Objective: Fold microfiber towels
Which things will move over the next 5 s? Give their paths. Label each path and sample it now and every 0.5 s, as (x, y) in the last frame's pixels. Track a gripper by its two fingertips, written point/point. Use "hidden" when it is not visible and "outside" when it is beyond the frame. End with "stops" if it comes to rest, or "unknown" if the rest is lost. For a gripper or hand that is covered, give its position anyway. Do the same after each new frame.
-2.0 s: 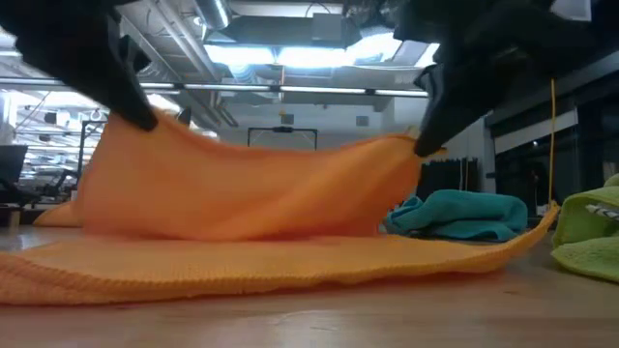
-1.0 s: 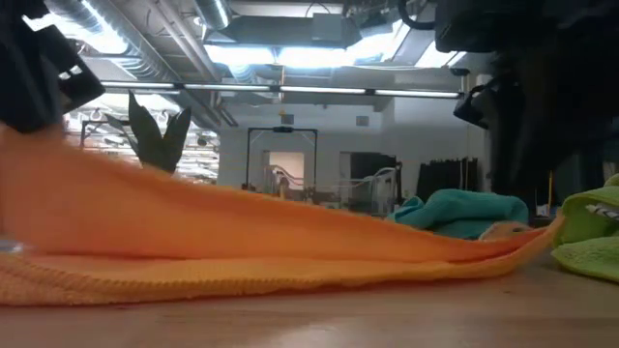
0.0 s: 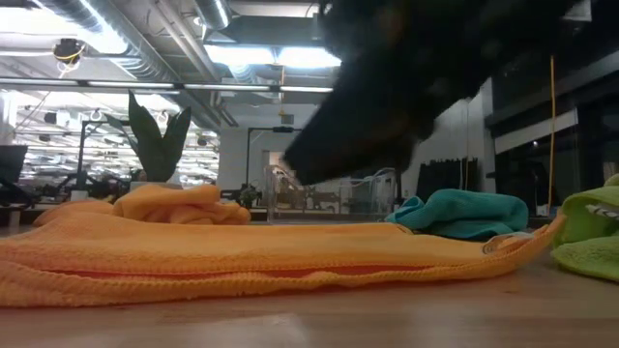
orange microfiber towel: (253, 258) (232, 254) (183, 271) (182, 271) (182, 271) (182, 271) (182, 271) (178, 272) (174, 267) (176, 263) (182, 264)
robot's right gripper: (274, 176)/(286, 189) (232, 280)/(249, 272) (205, 262)/(195, 261) (153, 109)/(140, 128) (113, 207)/(126, 211) (239, 165)/(256, 163) (221, 205)/(238, 205) (238, 237)/(253, 234) (192, 228)/(210, 228) (164, 267)/(176, 261) (139, 195)/(146, 202)

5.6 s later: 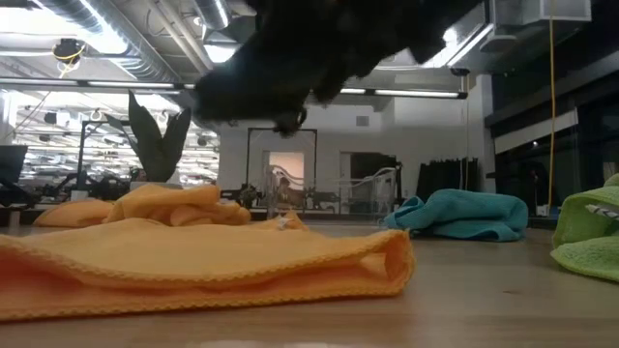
robot's left gripper: outside outside outside outside outside outside outside (4, 130)/outside outside outside outside
robot's right gripper: (200, 101)/(200, 118) (301, 126)/(287, 141) (304, 123)/(289, 140) (303, 118)/(276, 148) (348, 90)/(302, 145) (453, 72)/(359, 135) (422, 103)/(351, 132) (408, 198)/(343, 195) (417, 332)/(347, 286) outside/(354, 304) (389, 333)/(369, 316)

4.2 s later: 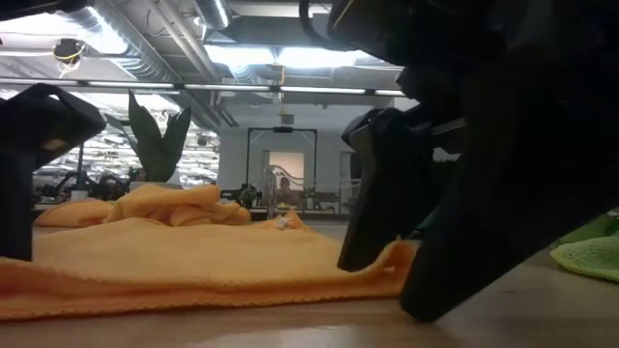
orange microfiber towel: (189, 265) (189, 265) (192, 262) (213, 189) (220, 160) (184, 208) (184, 230) (182, 251) (184, 269) (184, 269) (174, 271)
robot's right gripper: (414, 345)/(350, 299) outside/(358, 308) (378, 324)/(375, 321) (451, 245)/(449, 245) outside (273, 132)/(273, 132) (264, 175)/(265, 174) (249, 173)/(256, 173) (258, 140)/(264, 145) (116, 139)/(170, 160) (86, 288)/(147, 271)

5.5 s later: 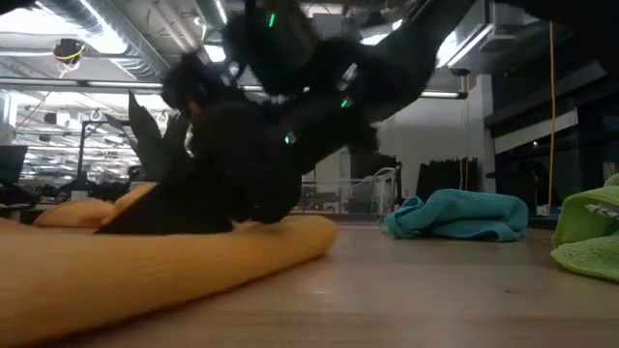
orange microfiber towel: (131, 266) (157, 242) (157, 242) (157, 242) (157, 242) (133, 242) (146, 242) (292, 168) (417, 237) (426, 243) (426, 243)
robot's right gripper: (116, 289)/(124, 276) (142, 170)/(145, 183) (153, 182)/(184, 183) (192, 199)/(225, 207) (174, 201)/(209, 206) (156, 256)/(189, 246) (162, 244)/(167, 242) (205, 61)/(206, 85) (222, 95)/(221, 113) (367, 111)/(356, 117) (341, 163)/(331, 171)

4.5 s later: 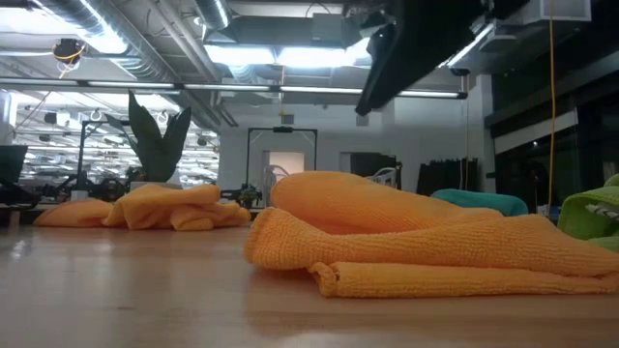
robot's left gripper: outside outside (8, 41)/outside (8, 41)/outside (7, 41)/outside (7, 41)/outside (7, 41)/outside (7, 41)/outside (32, 43)/outside (67, 56)/(37, 38) (67, 57)/(36, 39)
robot's right gripper: (366, 110)/(354, 117) (343, 164)/(332, 173) (356, 186)/(344, 195) (381, 191)/(380, 192) (423, 197)/(421, 198) (425, 184)/(423, 185) (421, 185)/(413, 188) (372, 144)/(374, 149) (329, 118)/(339, 133) (269, 227)/(285, 223) (286, 270)/(299, 261)

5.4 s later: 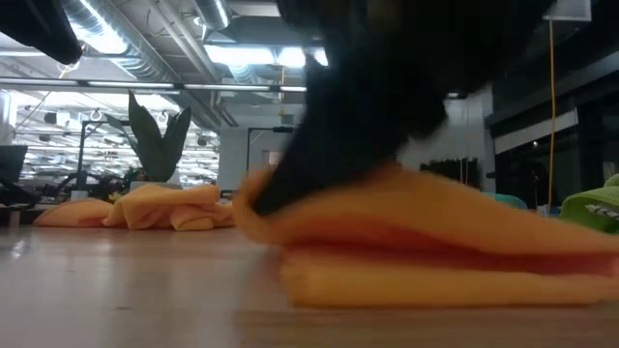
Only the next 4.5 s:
orange microfiber towel: (435, 242) (392, 179) (392, 182) (393, 184) (397, 182) (290, 164) (290, 121) (294, 129) (245, 169) (203, 214)
robot's left gripper: (72, 55)/(40, 39) outside (221, 57)/(172, 39) (274, 161)/(248, 176) (284, 190)/(274, 200) (247, 63)/(247, 63) outside outside outside outside
robot's right gripper: (258, 211)/(259, 211) outside outside outside outside outside outside outside outside (308, 38)/(317, 57)

